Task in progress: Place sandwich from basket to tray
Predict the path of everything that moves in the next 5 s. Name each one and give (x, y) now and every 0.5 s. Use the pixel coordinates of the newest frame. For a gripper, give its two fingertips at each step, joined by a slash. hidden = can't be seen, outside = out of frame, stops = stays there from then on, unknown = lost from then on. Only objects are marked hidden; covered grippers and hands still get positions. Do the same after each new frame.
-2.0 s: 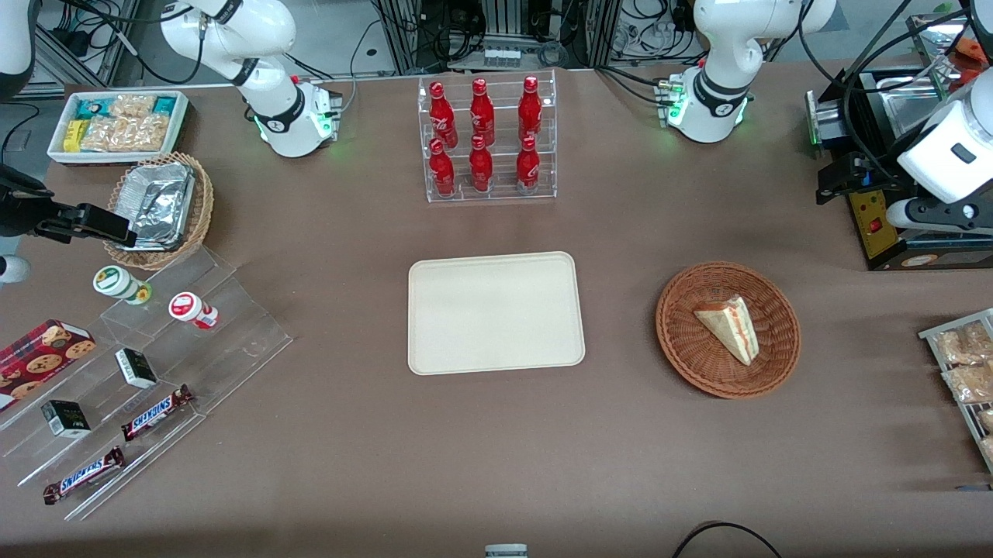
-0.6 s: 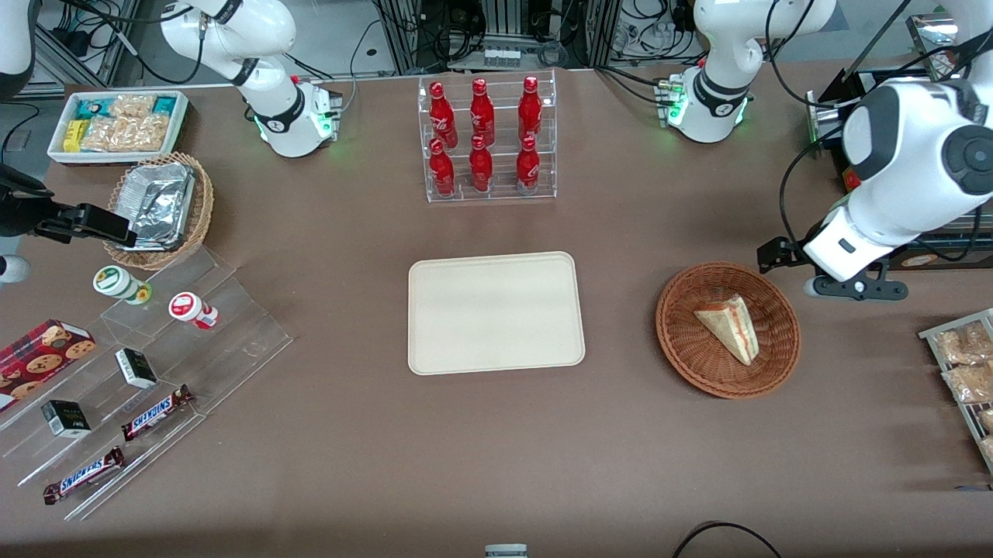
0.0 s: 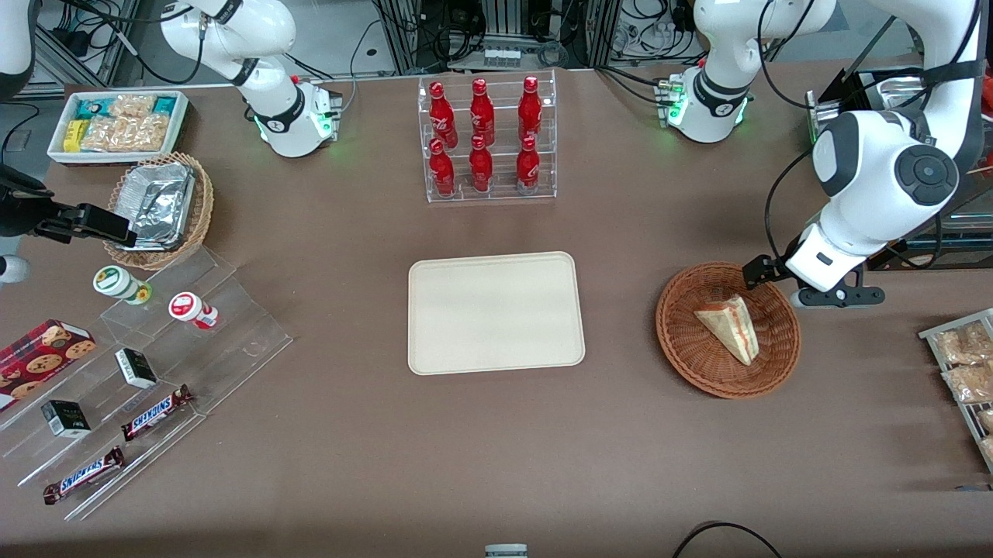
triangular sandwich: (732, 327) (732, 327) (732, 327) (732, 327) (732, 327) (732, 327) (732, 330) (726, 329) (699, 325) (640, 324) (578, 321)
gripper: (750, 285)/(798, 284) (751, 302)/(790, 284) (733, 310)/(766, 287) (724, 315)/(756, 291) (719, 319)/(749, 294) (716, 321)/(744, 297) (724, 317)/(733, 308) (730, 314)/(735, 310) (698, 306)/(704, 303) (641, 298)/(648, 297) (573, 291)/(579, 290)

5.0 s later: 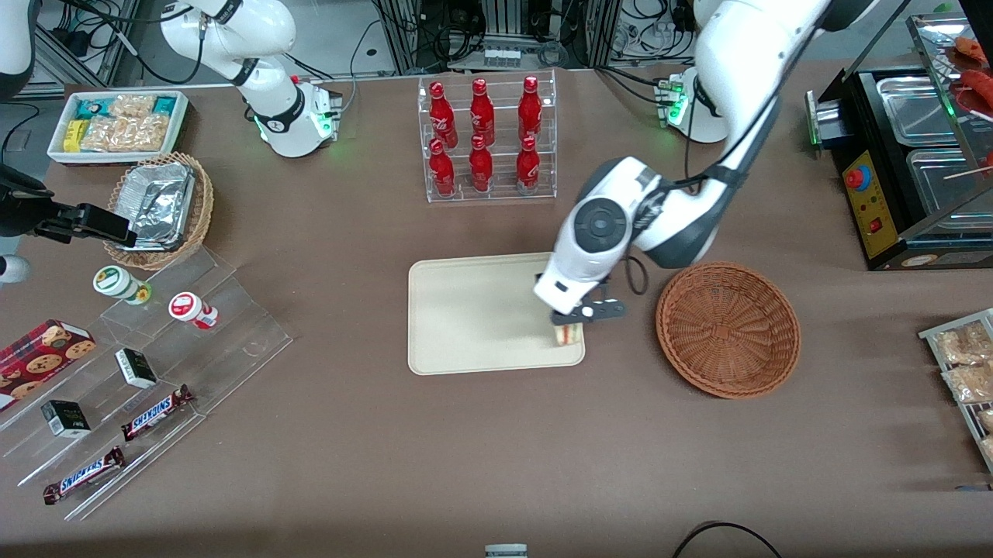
triangular sandwich: (566, 319) (519, 312) (495, 310) stops
gripper: (566, 290)/(572, 288) (511, 284)/(518, 283) (487, 284)/(494, 283) (492, 291)/(498, 289) (492, 292)/(498, 290) (481, 296)/(504, 289) (469, 293)/(511, 279) (490, 287)/(536, 276) (571, 305)/(622, 299) (639, 298)/(692, 297) (710, 274)/(765, 277)

